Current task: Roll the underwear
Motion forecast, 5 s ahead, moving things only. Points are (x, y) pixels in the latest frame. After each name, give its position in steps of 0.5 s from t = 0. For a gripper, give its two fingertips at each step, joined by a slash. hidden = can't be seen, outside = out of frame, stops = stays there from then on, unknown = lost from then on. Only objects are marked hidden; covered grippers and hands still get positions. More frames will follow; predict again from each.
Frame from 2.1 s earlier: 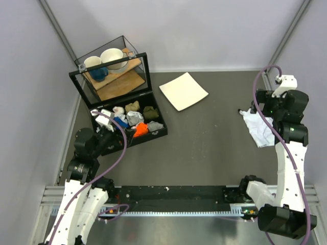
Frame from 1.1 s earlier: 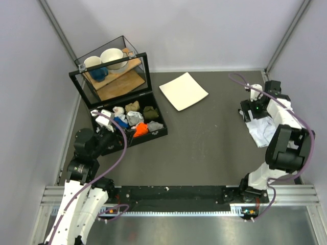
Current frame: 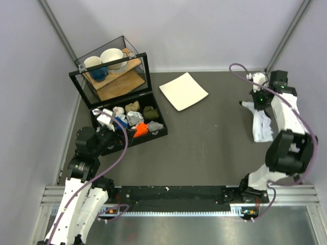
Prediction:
white underwear with black trim: (261, 121) (237, 134) (214, 147) (213, 148) (212, 147) (212, 142) (213, 136) (213, 135) (213, 134) (211, 139) (207, 146)
robot's left gripper: (120, 122)/(136, 129) (120, 122)/(136, 129) (128, 124)/(142, 133) (129, 124)/(142, 133) (129, 124)/(142, 133) (129, 124)/(142, 133) (130, 125)/(143, 133) (130, 125)/(143, 133) (130, 125)/(143, 133) (131, 125)/(144, 134) (136, 128)/(148, 137)
robot's right gripper: (254, 107)/(254, 107) (235, 103)/(235, 102) (230, 145)/(234, 136) (225, 176)/(221, 168) (222, 173)/(221, 172) (235, 119)/(238, 116) (223, 140)/(225, 132) (217, 157)/(215, 149) (218, 148)/(217, 141) (209, 150)/(209, 149) (218, 151)/(220, 142)

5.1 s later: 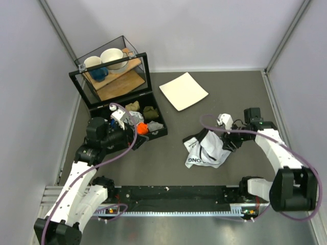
white underwear with black trim: (206, 149) (207, 149) (207, 149) (207, 149) (207, 149) (208, 146) (207, 144) (207, 150) (205, 148) (201, 133) (200, 134)
robot's left gripper: (137, 129)/(148, 137) (137, 129)/(148, 137) (150, 131)/(159, 138) (191, 122)/(201, 127) (199, 127)/(206, 129) (207, 129)/(207, 129) (204, 107)/(204, 107) (201, 126)/(201, 126) (198, 118)/(198, 118) (194, 98)/(194, 98) (192, 112)/(192, 112)
robot's right gripper: (223, 148)/(227, 140) (229, 148)/(234, 143) (230, 143)/(230, 143) (228, 140)/(228, 140) (227, 140)/(227, 140) (228, 138)/(228, 138) (237, 108)/(237, 108) (241, 123)/(241, 122) (226, 123)/(226, 123) (222, 106)/(222, 106) (221, 115)/(221, 115)

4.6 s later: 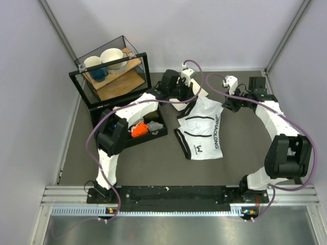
white underwear with black trim: (200, 129) (200, 136) (200, 141) stops
robot's left gripper: (196, 98)/(196, 98) (191, 115)/(191, 115) (191, 129)/(191, 129) (191, 138)/(191, 138) (190, 144)/(190, 144) (186, 147)/(189, 150) (184, 136)/(188, 139) (184, 131)/(186, 132) (182, 128)/(186, 129) (163, 101)/(173, 108) (138, 117)/(152, 130)
robot's right gripper: (222, 105)/(222, 105) (221, 118)/(221, 118) (221, 131)/(221, 131) (221, 141)/(221, 141) (221, 147)/(221, 147) (222, 154)/(223, 151) (219, 140)/(219, 139) (217, 131)/(217, 131) (217, 127)/(218, 126) (216, 162)/(213, 148) (215, 162)/(211, 150)

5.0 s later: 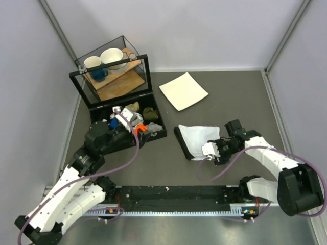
white underwear with black trim: (200, 142) (200, 143) (201, 145) (199, 142) (199, 139) (200, 137) (200, 136) (200, 135) stops
robot's left gripper: (138, 118)/(152, 130) (136, 126)/(150, 139) (138, 126)/(151, 140) (138, 127)/(151, 141) (138, 127)/(151, 141) (138, 127)/(151, 142) (139, 128)/(151, 142) (139, 128)/(151, 142) (139, 128)/(151, 142) (139, 128)/(151, 142) (142, 130)/(154, 145)
robot's right gripper: (215, 162)/(211, 150) (212, 160)/(211, 156) (212, 157)/(212, 157) (208, 147)/(208, 147) (206, 135)/(206, 135) (208, 131)/(208, 131) (209, 124)/(210, 121) (197, 137)/(197, 136) (195, 136)/(195, 135) (196, 132)/(197, 131) (209, 122)/(211, 119)

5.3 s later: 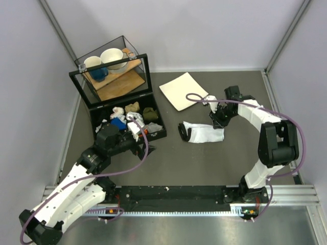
robot's left gripper: (145, 133)/(156, 147) (151, 137)/(161, 150) (183, 139)/(186, 142) (197, 134)/(198, 134) (192, 130)/(195, 130) (166, 103)/(179, 110) (135, 125)/(150, 137) (139, 127)/(152, 141) (142, 129)/(154, 144) (154, 134)/(165, 145) (189, 135)/(192, 136)
robot's right gripper: (214, 128)/(215, 126) (220, 130)/(220, 130) (215, 123)/(216, 121) (213, 132)/(214, 131) (214, 134)/(215, 134) (210, 132)/(214, 123) (209, 130)/(212, 122) (211, 131)/(213, 129) (212, 138)/(213, 137) (210, 131)/(214, 126) (208, 141)/(209, 130)

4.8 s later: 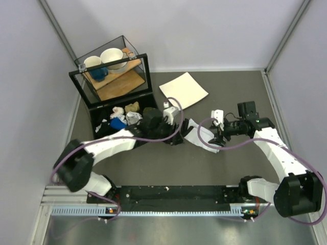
white underwear with black trim: (202, 136) (202, 135) (201, 134) (199, 133) (198, 132) (197, 132) (197, 133) (197, 140) (197, 145) stops
robot's left gripper: (180, 139)/(184, 142) (192, 132)/(194, 133) (190, 127)/(193, 127) (185, 119)/(190, 120) (161, 109)/(169, 113) (150, 132)/(157, 141) (168, 151)/(170, 164) (175, 165)/(176, 179) (184, 168)/(184, 181) (202, 161)/(203, 173) (202, 158)/(204, 167)
robot's right gripper: (208, 141)/(210, 129) (208, 141)/(209, 132) (210, 151)/(208, 137) (217, 152)/(211, 139) (217, 151)/(209, 140) (215, 147)/(210, 141) (210, 149)/(209, 147) (205, 163)/(203, 157) (210, 146)/(211, 137) (210, 146)/(213, 129) (210, 145)/(213, 128)

